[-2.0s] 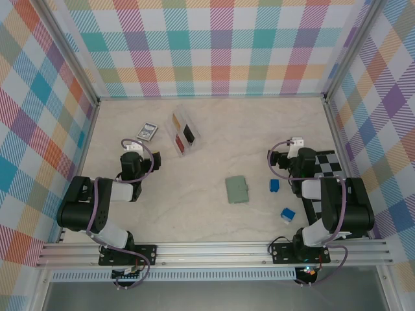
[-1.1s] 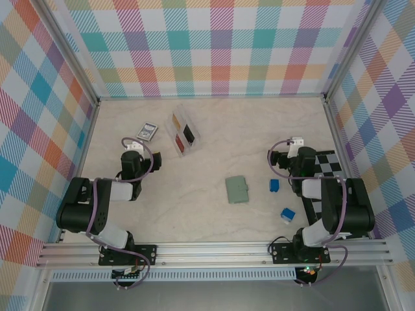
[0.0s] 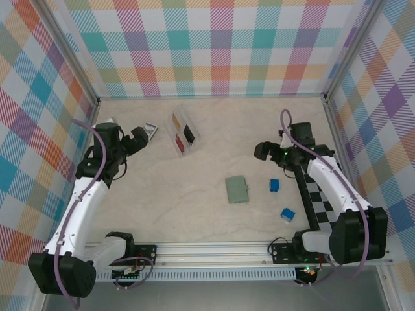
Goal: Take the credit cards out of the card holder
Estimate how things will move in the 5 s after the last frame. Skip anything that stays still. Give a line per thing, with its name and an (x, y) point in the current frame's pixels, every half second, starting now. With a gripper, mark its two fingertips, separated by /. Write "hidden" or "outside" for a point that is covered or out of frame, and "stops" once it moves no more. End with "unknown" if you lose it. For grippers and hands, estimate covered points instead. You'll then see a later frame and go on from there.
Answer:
green card holder: (237, 189) (237, 189) (236, 189) (236, 189) (234, 185) (235, 181) (236, 180) (237, 180) (237, 180) (230, 183) (221, 188)
robot's left gripper: (119, 146)/(141, 134) (131, 150)/(151, 138) (133, 153)/(153, 141) (135, 153)/(154, 141) (138, 156)/(156, 143) (138, 161)/(156, 148) (134, 166)/(153, 153) (132, 169)/(152, 156) (139, 172)/(157, 158) (145, 173)/(162, 159) (160, 173)/(176, 164)
robot's right gripper: (256, 153)/(275, 161) (240, 181)/(257, 187) (240, 190)/(252, 192) (237, 187)/(245, 189) (237, 186)/(241, 187) (241, 171)/(243, 171) (249, 169)/(253, 168) (223, 180)/(234, 176) (234, 170)/(248, 171) (221, 170)/(232, 171) (206, 179)/(219, 177)

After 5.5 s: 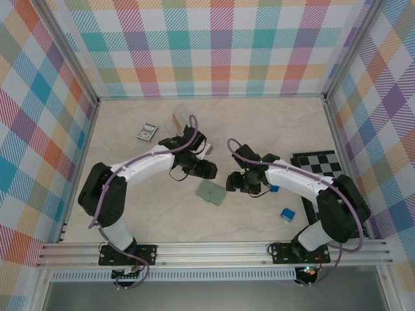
robot's left gripper: (200, 172)/(213, 175) (206, 173)/(215, 176) (204, 180)/(208, 181) (199, 187)/(204, 188) (199, 188)/(208, 188) (198, 190)/(208, 190) (199, 191)/(206, 190) (205, 187)/(206, 186) stops
robot's right gripper: (230, 188)/(245, 190) (223, 192)/(229, 195) (220, 189)/(221, 190) (213, 179)/(218, 180) (221, 190)/(227, 192) (216, 191)/(220, 192) (215, 189)/(219, 190) (217, 185)/(225, 187) (212, 185)/(219, 187) (209, 186)/(217, 188) (213, 185)/(218, 186)

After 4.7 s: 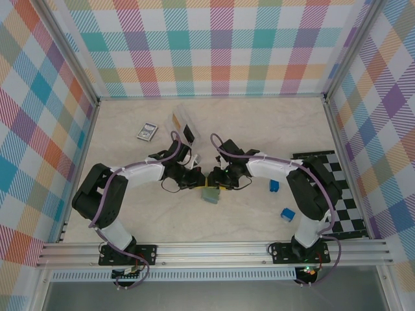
green card holder: (211, 189) (210, 188) (209, 187) (208, 186) (207, 188) (207, 189) (206, 190) (202, 191) (200, 190) (198, 189) (190, 189)
robot's left gripper: (206, 186)/(206, 186) (205, 185)/(205, 185) (202, 184)/(202, 184) (202, 183)/(202, 183) (201, 186)/(202, 186) (200, 186)/(200, 186) (199, 187)/(199, 187) (195, 189)/(197, 188) (180, 187)/(198, 181) (157, 176)/(177, 165) (151, 185)/(170, 170)
robot's right gripper: (209, 186)/(217, 188) (217, 184)/(222, 185) (213, 186)/(220, 187) (208, 187)/(216, 189) (209, 185)/(213, 186) (211, 186)/(212, 186) (218, 187)/(218, 187) (217, 189)/(225, 191) (214, 190)/(218, 191) (203, 179)/(204, 179) (200, 181)/(201, 181)

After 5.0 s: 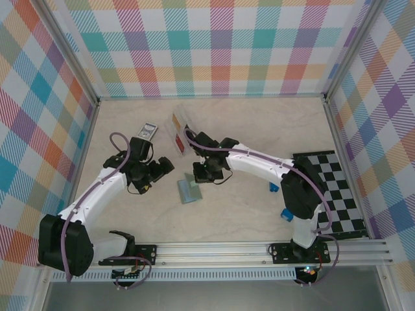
green card holder: (190, 189) (196, 188) stops
robot's left gripper: (151, 185)/(170, 170) (173, 186)/(184, 177) (184, 188)/(190, 184) (181, 190)/(188, 186) (184, 191)/(190, 188) (190, 189)/(196, 185) (198, 182)/(204, 178) (193, 182)/(198, 178) (192, 185)/(195, 182) (192, 187)/(196, 184) (194, 188)/(197, 186)
robot's right gripper: (199, 181)/(200, 181) (221, 185)/(223, 185) (222, 185)/(224, 185) (221, 185)/(222, 185) (221, 186)/(222, 186) (220, 186)/(221, 186) (220, 186)/(221, 186) (221, 181)/(228, 181) (208, 179)/(211, 179) (208, 183)/(210, 183) (208, 184)/(210, 184)

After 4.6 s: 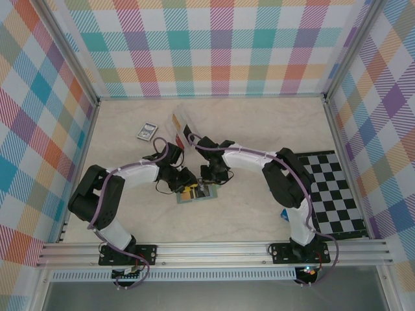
black credit card: (202, 187) (202, 187) (202, 187) (200, 187) (191, 173) (189, 154) (189, 144) (188, 142) (187, 136) stops
robot's left gripper: (192, 188)/(196, 185) (194, 189)/(198, 186) (196, 188)/(200, 185) (197, 185)/(197, 185) (180, 173)/(180, 173) (185, 151)/(185, 151) (183, 144)/(183, 144) (182, 145)/(183, 143) (153, 160)/(169, 146) (137, 169)/(158, 158) (138, 169)/(159, 158)
robot's right gripper: (208, 183)/(210, 183) (208, 184)/(210, 184) (208, 184)/(210, 184) (208, 184)/(210, 184) (200, 174)/(208, 175) (193, 150)/(200, 157) (194, 143)/(195, 145) (192, 144)/(192, 144) (191, 134)/(191, 134) (190, 126)/(190, 126) (189, 129)/(189, 129)

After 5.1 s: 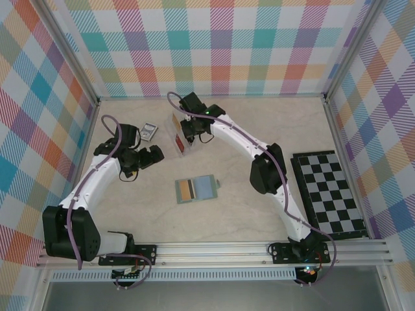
robot's left gripper: (138, 169)/(159, 158) (140, 168)/(160, 158) (141, 168)/(161, 158) (148, 172)/(167, 160) (161, 184)/(176, 172) (179, 184)/(185, 179) (180, 187)/(185, 183) (180, 188)/(184, 185) (179, 189)/(184, 185) (177, 187)/(180, 184) (180, 189)/(181, 188)
robot's right gripper: (189, 129)/(189, 129) (191, 133)/(191, 133) (189, 134)/(194, 132) (197, 154)/(207, 153) (198, 181)/(205, 182) (204, 183)/(211, 183) (207, 185)/(213, 185) (200, 185)/(202, 185) (206, 184)/(208, 184) (195, 179)/(200, 180) (193, 189)/(197, 189)

